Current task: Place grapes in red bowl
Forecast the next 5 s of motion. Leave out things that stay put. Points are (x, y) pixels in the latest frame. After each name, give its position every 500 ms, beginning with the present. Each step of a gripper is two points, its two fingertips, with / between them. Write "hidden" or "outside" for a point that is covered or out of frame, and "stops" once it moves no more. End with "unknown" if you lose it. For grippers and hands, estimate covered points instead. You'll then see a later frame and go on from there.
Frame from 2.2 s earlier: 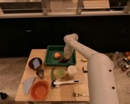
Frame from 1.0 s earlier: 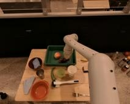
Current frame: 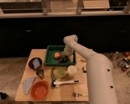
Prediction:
bunch of dark grapes: (64, 59) (65, 59) (66, 59) (66, 59) (66, 58) (66, 57) (65, 57) (63, 58) (61, 60) (59, 61) (57, 63)
robot's right gripper: (71, 63)/(62, 57) (69, 63)/(64, 60) (67, 61)/(67, 60) (68, 58)/(67, 58) (68, 56)/(67, 56) (68, 55)/(67, 54) (67, 54)/(66, 54) (66, 54)/(66, 53) (65, 54)/(65, 53) (63, 55)/(63, 55) (60, 56)/(60, 55)

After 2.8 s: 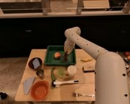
bunch of dark grapes: (66, 56) (64, 58) (62, 59) (60, 61) (58, 62) (56, 63) (54, 65) (52, 66) (50, 67) (48, 69) (46, 70)
robot's right gripper: (67, 54)/(67, 54) (67, 54)/(66, 53) (66, 54)/(65, 53) (64, 54)/(63, 54) (62, 55)/(61, 55) (60, 58)/(59, 57) (57, 58)/(57, 57) (54, 60)/(53, 60) (51, 63)/(50, 63) (49, 66)/(48, 65) (46, 68)/(45, 68)

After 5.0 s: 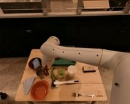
bunch of dark grapes: (46, 70) (45, 72) (44, 73) (43, 75) (42, 76) (41, 78) (39, 79) (38, 80) (37, 82) (36, 83) (36, 84)
robot's right gripper: (46, 68)/(45, 68) (44, 71)/(43, 71) (43, 74)/(41, 74) (42, 77)/(39, 76) (40, 77)/(38, 77) (39, 78)/(37, 77) (38, 78)/(37, 78) (37, 79)/(36, 78) (37, 80)/(35, 80) (36, 81)/(35, 80) (36, 82)/(35, 82)

